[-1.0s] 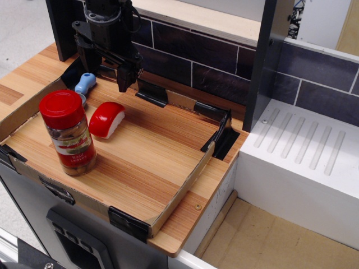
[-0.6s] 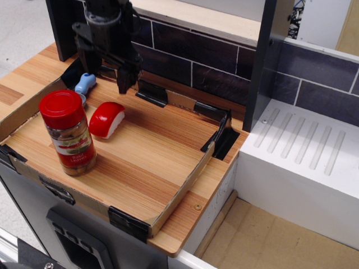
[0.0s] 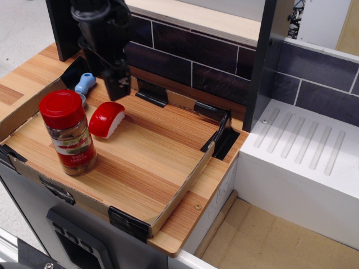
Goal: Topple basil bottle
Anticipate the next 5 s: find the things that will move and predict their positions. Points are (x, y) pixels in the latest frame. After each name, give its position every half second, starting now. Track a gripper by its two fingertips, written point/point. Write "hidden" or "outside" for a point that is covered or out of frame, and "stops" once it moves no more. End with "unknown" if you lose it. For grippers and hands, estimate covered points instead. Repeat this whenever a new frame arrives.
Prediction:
basil bottle with red cap: (70, 134) (70, 134) (70, 134) (70, 134) (69, 134) (63, 133) (48, 134) (53, 130) (59, 138) (77, 148) (82, 152)
black robot gripper: (119, 99)/(96, 74) (102, 101)/(88, 72) (93, 110)/(86, 77) (79, 122)/(76, 88) (65, 126)/(65, 100) (56, 126)/(59, 99) (43, 127)/(48, 100) (54, 128)/(58, 101) (91, 148)/(94, 119) (115, 160)/(115, 133) (122, 167)/(119, 140)

